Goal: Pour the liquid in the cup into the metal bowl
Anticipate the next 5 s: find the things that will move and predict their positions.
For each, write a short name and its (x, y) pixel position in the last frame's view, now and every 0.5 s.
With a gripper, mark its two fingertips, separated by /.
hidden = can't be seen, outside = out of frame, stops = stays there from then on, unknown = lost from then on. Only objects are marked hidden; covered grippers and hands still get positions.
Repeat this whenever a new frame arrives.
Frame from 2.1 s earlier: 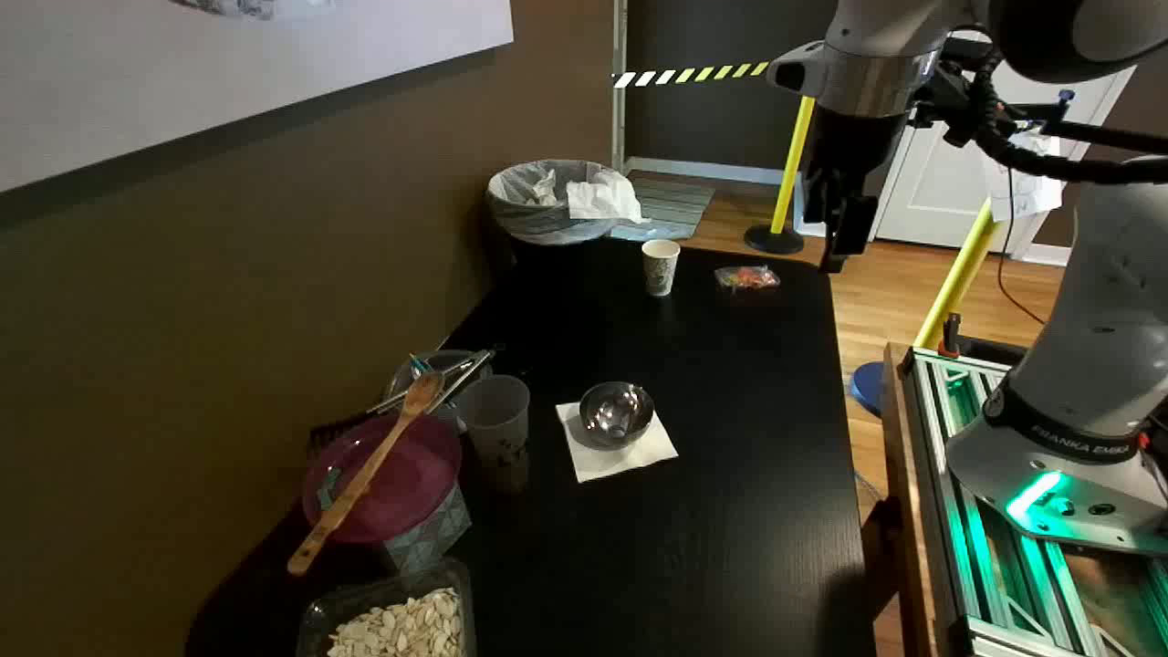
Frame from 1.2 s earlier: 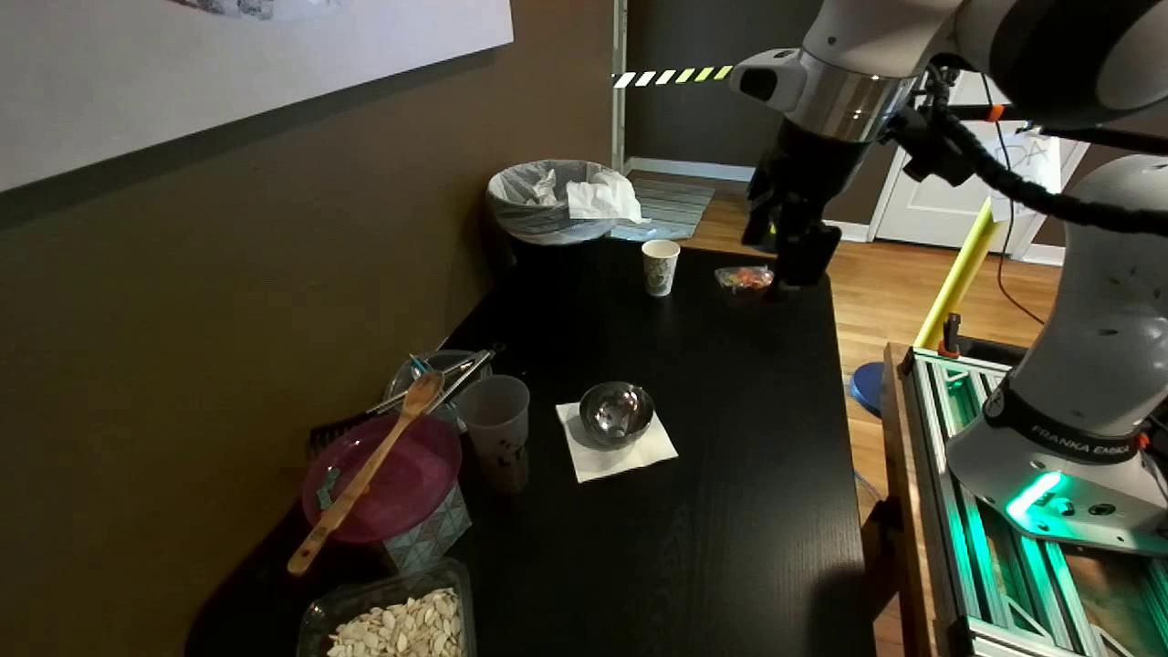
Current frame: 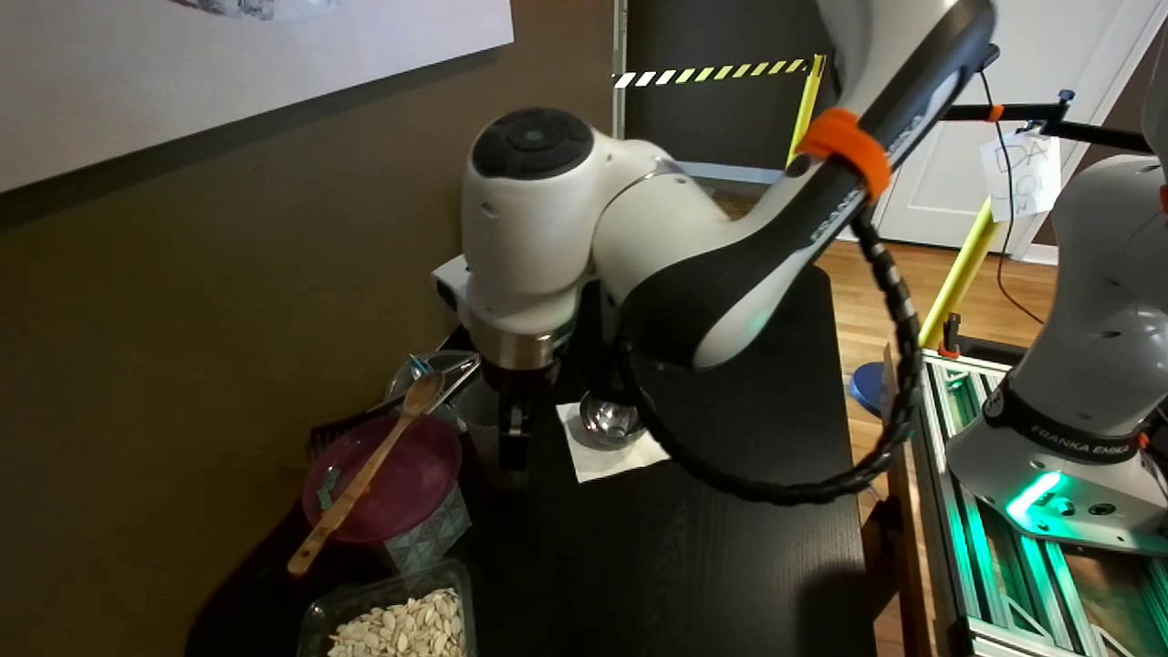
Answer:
translucent plastic cup: (498, 433) (498, 433) (498, 433) (498, 433) (499, 433) (506, 425) (520, 421) (536, 430) (562, 441) (581, 442) (590, 435)
gripper: (520, 387)/(516, 455) (486, 404)/(482, 470) (492, 379)/(487, 440) (503, 395)/(503, 445) (497, 434)/(498, 450) (495, 439)/(495, 442) (511, 400)/(510, 403) (526, 395)/(525, 397) (560, 401)/(560, 401) (591, 396)/(591, 396) (590, 395)/(590, 395)

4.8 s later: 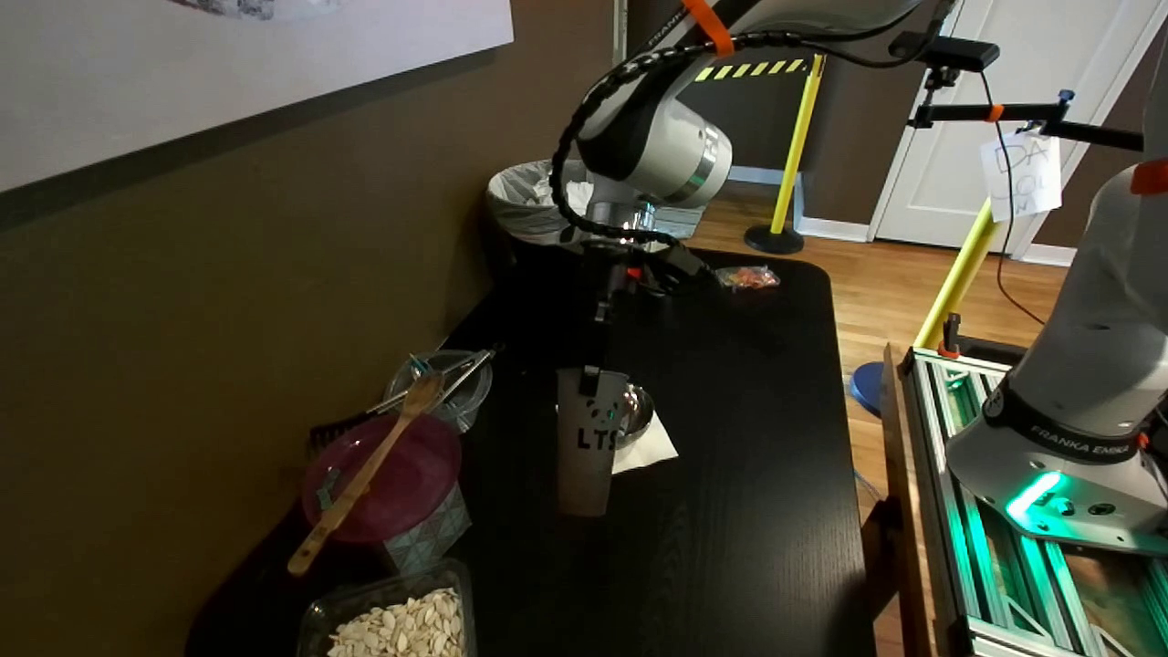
gripper: (590, 395)/(590, 396) (592, 386)/(592, 386) (601, 379)/(601, 379) (608, 385)/(607, 385) (605, 391)/(604, 390) (605, 381)/(604, 380) (604, 387)/(603, 386) (599, 386)/(598, 385) (598, 383)/(597, 381) (595, 376)/(593, 374) (593, 373)/(592, 371)

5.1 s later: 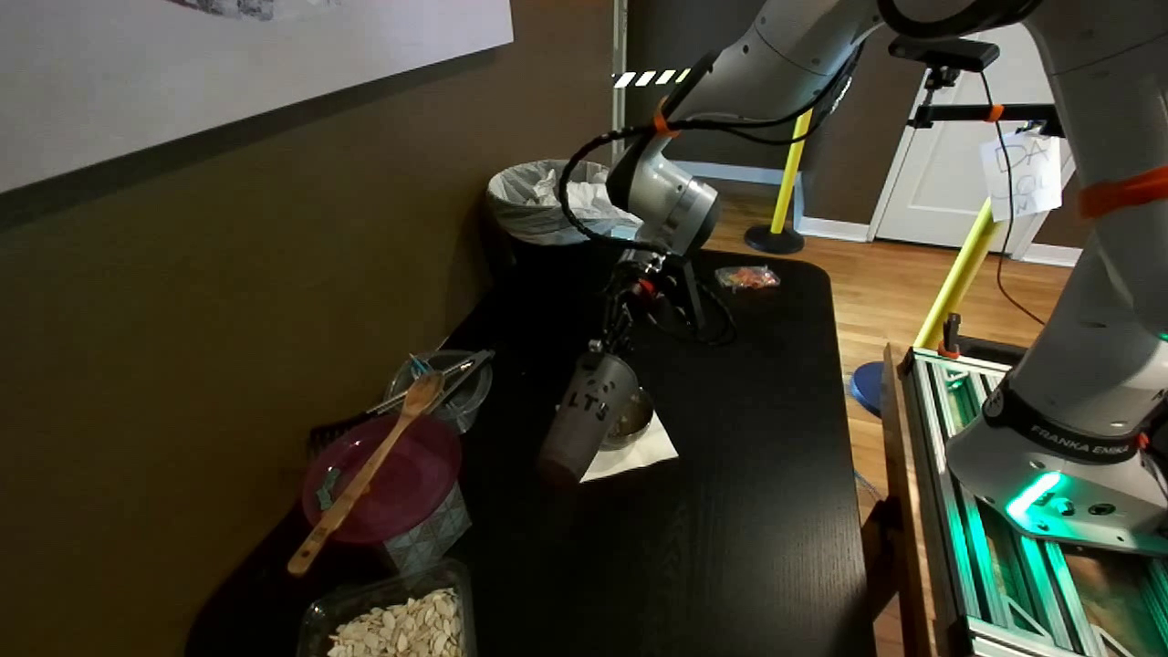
translucent plastic cup: (586, 418) (588, 418) (588, 422) (589, 426) (588, 427) (577, 414) (551, 392) (534, 386) (529, 396) (524, 415) (510, 427)
gripper: (594, 373)/(592, 371) (595, 373)/(594, 371) (591, 383)/(590, 381) (590, 387)/(589, 385) (592, 388)/(591, 387) (582, 368)/(582, 368) (556, 356)/(556, 357) (544, 362)/(545, 365) (547, 390)/(549, 392) (546, 416)/(549, 418) (530, 429)/(532, 432)

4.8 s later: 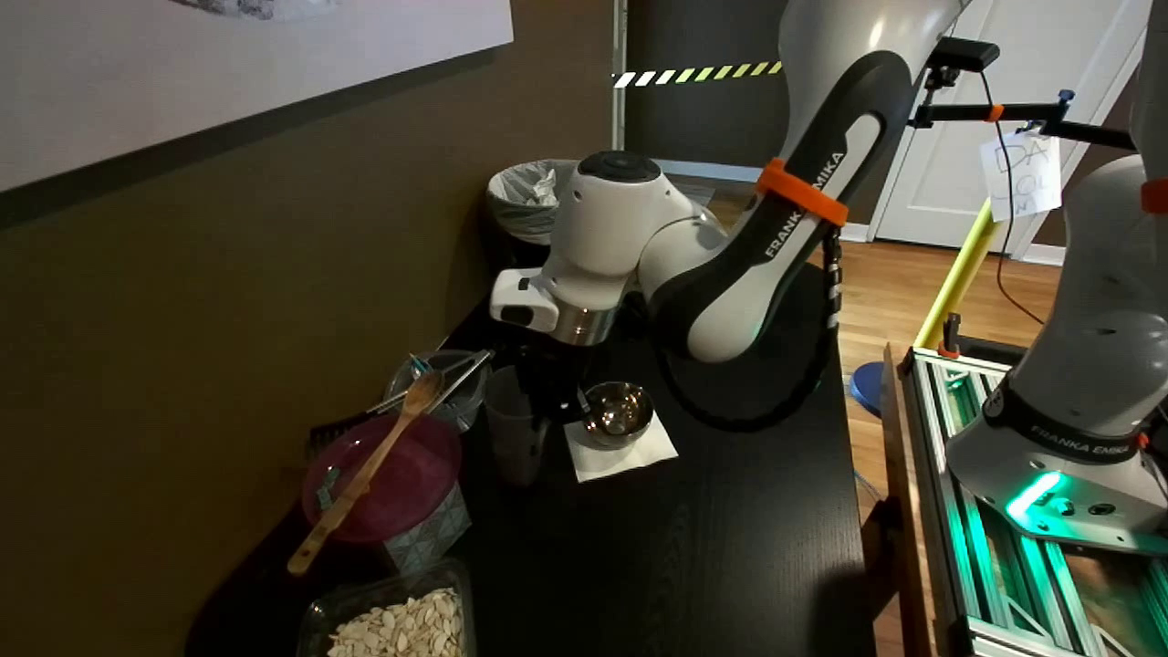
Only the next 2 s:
translucent plastic cup: (516, 423) (499, 434) (487, 438) stops
gripper: (537, 423)/(539, 426) (520, 438)/(522, 440) (501, 435)/(515, 448) (476, 406)/(513, 445) (494, 357)/(524, 406)

